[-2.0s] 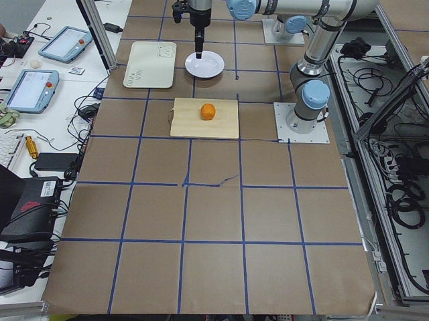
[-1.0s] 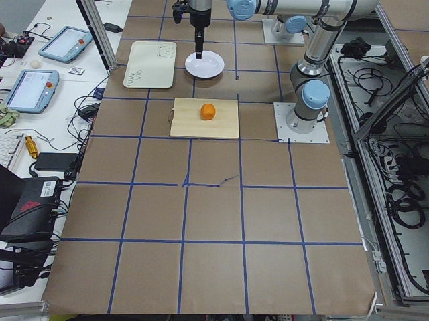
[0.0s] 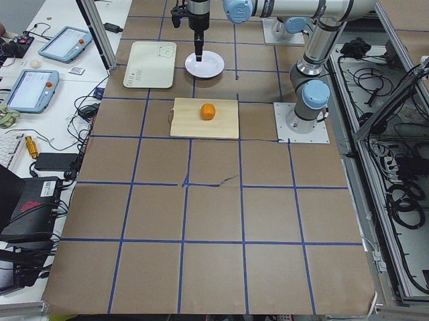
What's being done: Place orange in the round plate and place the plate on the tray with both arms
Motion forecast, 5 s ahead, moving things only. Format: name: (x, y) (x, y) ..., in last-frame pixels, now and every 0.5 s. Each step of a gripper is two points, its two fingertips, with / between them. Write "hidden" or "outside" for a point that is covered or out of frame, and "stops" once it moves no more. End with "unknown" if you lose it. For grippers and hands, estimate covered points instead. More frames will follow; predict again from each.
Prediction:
orange fruit: (208, 112) (208, 112) (208, 112) (208, 112) (208, 112) (208, 112) (208, 112) (206, 110) (204, 108) (201, 105) (198, 89)
robot's left gripper: (199, 62)/(199, 48) (200, 62)/(201, 48) (199, 71)/(199, 58) (198, 100)/(197, 85) (200, 114)/(199, 100) (203, 121)/(201, 106) (203, 119)/(202, 105) (207, 120)/(205, 106) (207, 119)/(206, 107) (201, 113)/(199, 102) (189, 90)/(187, 79)

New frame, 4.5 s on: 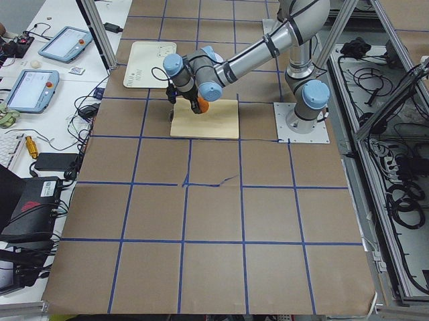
orange fruit: (201, 105) (198, 89) (194, 73) (194, 63) stops
robot's left gripper: (201, 113)/(199, 102) (189, 90)/(187, 79) (190, 75)/(188, 65) (195, 68)/(192, 59) (202, 66)/(199, 56) (199, 62)/(196, 50) (187, 63)/(183, 50) (181, 60)/(177, 47) (182, 56)/(177, 43) (184, 63)/(178, 50) (192, 61)/(187, 48)
robot's right gripper: outside outside outside outside outside outside outside (191, 20)/(192, 14) (199, 43)/(200, 38) (204, 54)/(205, 50) (205, 57)/(206, 53)

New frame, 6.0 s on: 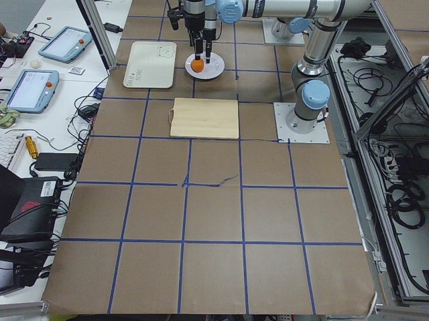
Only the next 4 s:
orange fruit: (197, 65) (194, 64) (191, 64) (177, 57) (163, 53) (154, 57) (145, 61) (141, 62) (142, 62)
round white plate: (204, 66) (201, 65) (198, 64) (184, 58) (170, 55) (161, 59) (152, 62) (147, 64) (147, 64)
robot's right gripper: (208, 64)/(209, 61) (207, 62)/(208, 61) (203, 60)/(204, 60) (196, 56)/(197, 55) (169, 49)/(169, 49) (151, 56)/(152, 56) (155, 58)/(156, 57) (155, 44)/(160, 41) (168, 9)/(171, 2)

